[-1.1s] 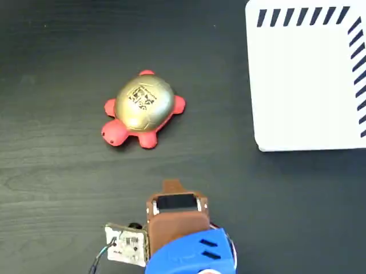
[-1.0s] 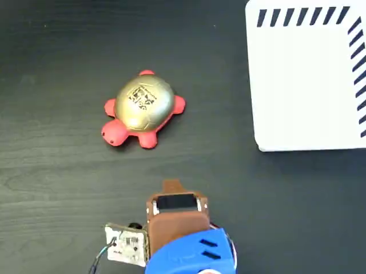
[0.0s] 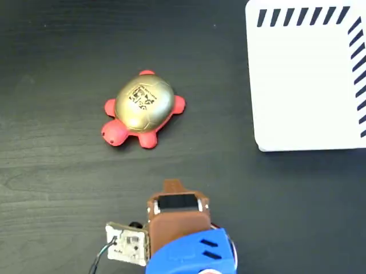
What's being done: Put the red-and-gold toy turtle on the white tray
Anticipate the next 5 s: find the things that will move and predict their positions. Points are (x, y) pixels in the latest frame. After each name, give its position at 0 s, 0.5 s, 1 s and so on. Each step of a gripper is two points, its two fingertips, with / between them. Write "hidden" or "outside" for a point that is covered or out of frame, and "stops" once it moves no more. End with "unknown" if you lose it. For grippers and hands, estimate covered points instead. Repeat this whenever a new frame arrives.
red-and-gold toy turtle: (144, 109) (144, 109) (144, 109) (144, 109) (144, 109) (144, 109) (144, 109) (145, 110) (142, 78) (146, 41) (244, 34)
robot gripper: (171, 183)/(173, 180) (162, 138)/(167, 133) (147, 69)/(165, 66) (114, 69)/(160, 93) (107, 74)/(160, 106) (114, 80)/(163, 112) (121, 86)/(166, 117) (130, 92)/(164, 119) (128, 59)/(160, 90) (132, 19)/(162, 56) (245, 10)/(251, 55)

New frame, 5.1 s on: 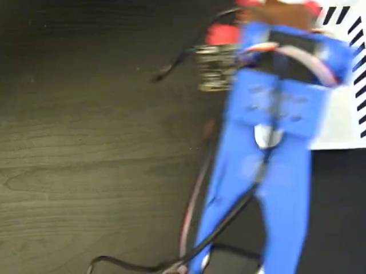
red-and-gold toy turtle: (271, 32) (295, 57) (304, 64) (313, 65) (313, 66) (310, 69) stops
robot gripper: (274, 8)/(274, 55) (302, 36)/(297, 80) (313, 44)/(305, 86) (320, 43)/(311, 90) (321, 37)/(314, 90) (293, 42)/(288, 88) (233, 61)/(232, 87) (174, 81)/(175, 86) (150, 108)/(153, 104) (157, 142)/(160, 139) (164, 176)/(167, 173)

